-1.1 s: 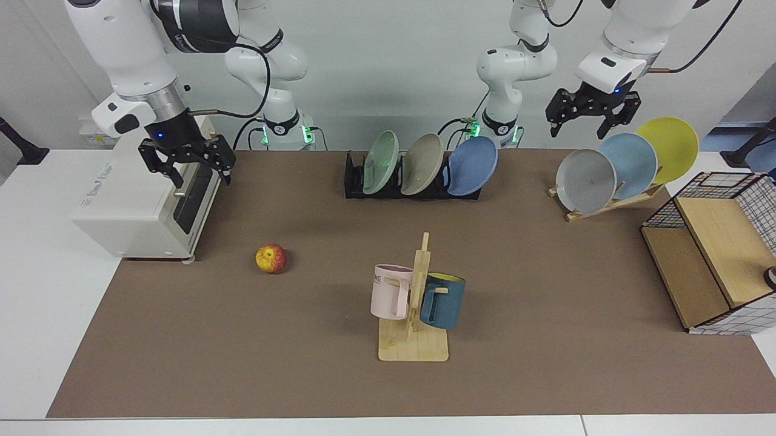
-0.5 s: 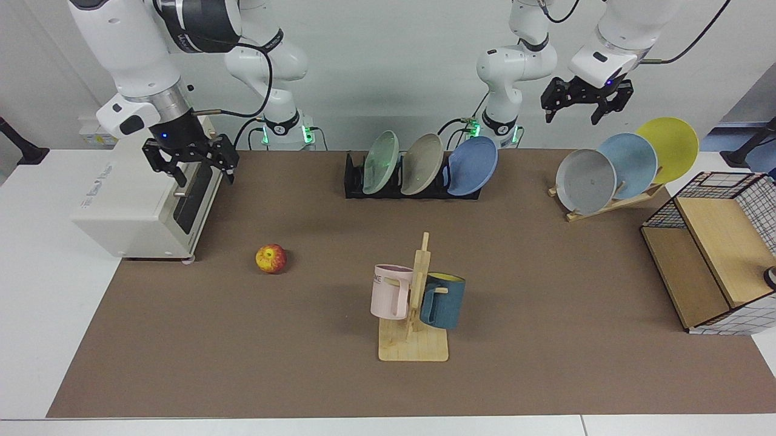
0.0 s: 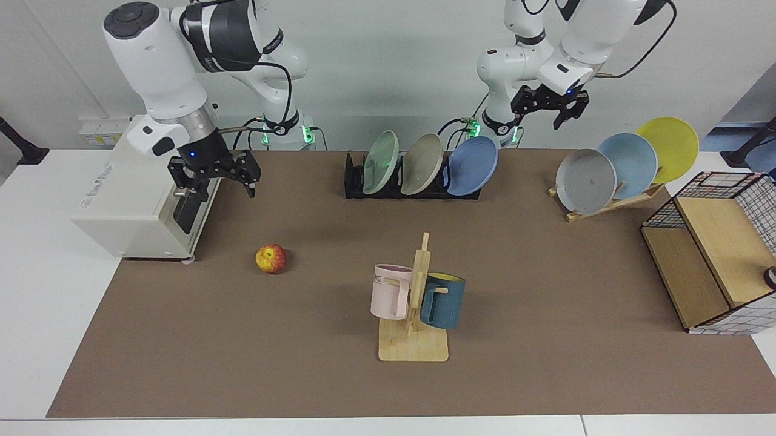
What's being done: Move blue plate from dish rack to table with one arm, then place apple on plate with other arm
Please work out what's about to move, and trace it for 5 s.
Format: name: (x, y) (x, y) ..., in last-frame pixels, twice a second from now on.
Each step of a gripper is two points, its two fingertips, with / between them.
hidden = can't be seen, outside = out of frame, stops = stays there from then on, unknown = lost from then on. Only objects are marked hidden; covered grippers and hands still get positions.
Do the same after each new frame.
blue plate: (472, 166) (472, 166) (472, 166) (472, 166) (474, 164) (483, 158) (502, 168) (482, 208) (440, 233) (415, 237) (408, 235)
red-yellow apple: (270, 258) (270, 258) (270, 258) (270, 258) (267, 258) (259, 254) (246, 242) (243, 236) (245, 234) (249, 233) (265, 230)
robot's left gripper: (517, 124)/(554, 127) (486, 139)/(515, 141) (485, 152)/(510, 154) (488, 158)/(498, 158) (496, 158)/(499, 158) (507, 145)/(510, 144) (532, 154)/(535, 154) (518, 200)/(521, 200) (466, 234)/(469, 235) (444, 233)/(446, 234) (438, 230)/(441, 230)
robot's right gripper: (209, 200)/(252, 196) (237, 244)/(277, 239) (248, 259)/(284, 255) (251, 265)/(284, 262) (256, 266)/(285, 264) (249, 264)/(277, 262) (236, 251)/(267, 249) (231, 245)/(262, 243) (234, 243)/(266, 240) (239, 243)/(271, 239) (253, 240)/(284, 238)

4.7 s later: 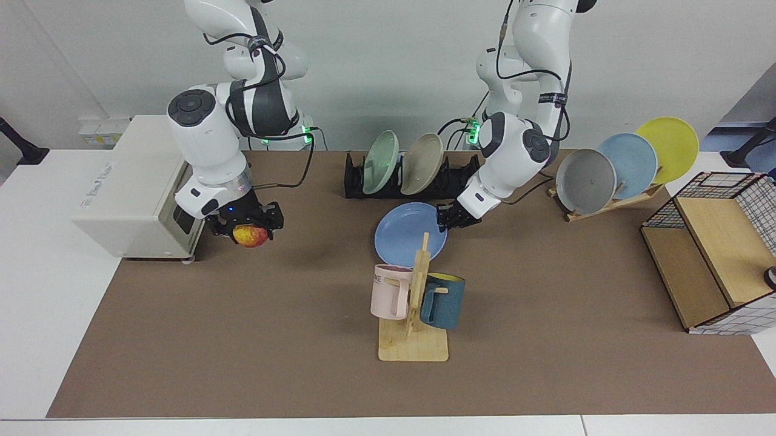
red-yellow apple: (251, 233) (276, 228) (300, 224) (324, 221) (358, 219) (392, 222) (403, 231) stops
robot's left gripper: (439, 231)/(442, 231) (439, 230)/(442, 231) (433, 235)/(436, 235) (438, 232)/(467, 238) (507, 202)/(545, 205) (525, 182)/(567, 184) (530, 166)/(572, 167) (558, 140)/(601, 141) (565, 141)/(608, 143) (566, 142)/(609, 145) (573, 142)/(615, 143)
robot's right gripper: (240, 243)/(272, 239) (269, 237)/(300, 236) (290, 233)/(320, 231) (308, 228)/(338, 227) (348, 224)/(377, 224) (384, 230)/(410, 231) (389, 238)/(415, 239) (380, 238)/(413, 240) (316, 246)/(354, 243) (231, 242)/(274, 236) (180, 195)/(226, 191)

